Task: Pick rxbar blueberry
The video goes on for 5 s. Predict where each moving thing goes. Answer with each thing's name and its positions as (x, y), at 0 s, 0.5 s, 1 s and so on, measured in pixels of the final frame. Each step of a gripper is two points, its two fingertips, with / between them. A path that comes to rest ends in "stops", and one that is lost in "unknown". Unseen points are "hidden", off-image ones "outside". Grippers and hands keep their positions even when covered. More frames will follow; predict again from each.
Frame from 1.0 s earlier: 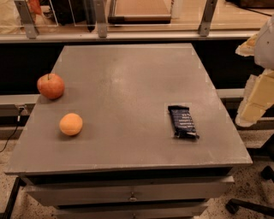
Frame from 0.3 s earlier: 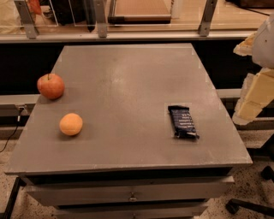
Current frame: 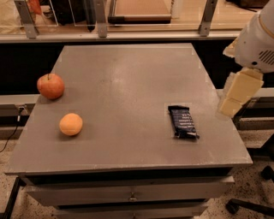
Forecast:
dark blue RXBAR blueberry bar: (183, 122) (183, 122) (183, 122) (183, 122) (183, 122) (183, 122) (183, 122) (183, 123) (183, 123) (183, 122) (189, 106)
robot gripper: (221, 116)/(225, 53) (193, 114)/(211, 62) (175, 115)/(207, 74) (162, 117)/(207, 87) (152, 119)/(206, 98) (150, 124)/(207, 105) (156, 126)/(203, 110) (165, 126)/(197, 115) (174, 126)/(191, 119) (174, 125)/(190, 118) (181, 110)/(196, 103)

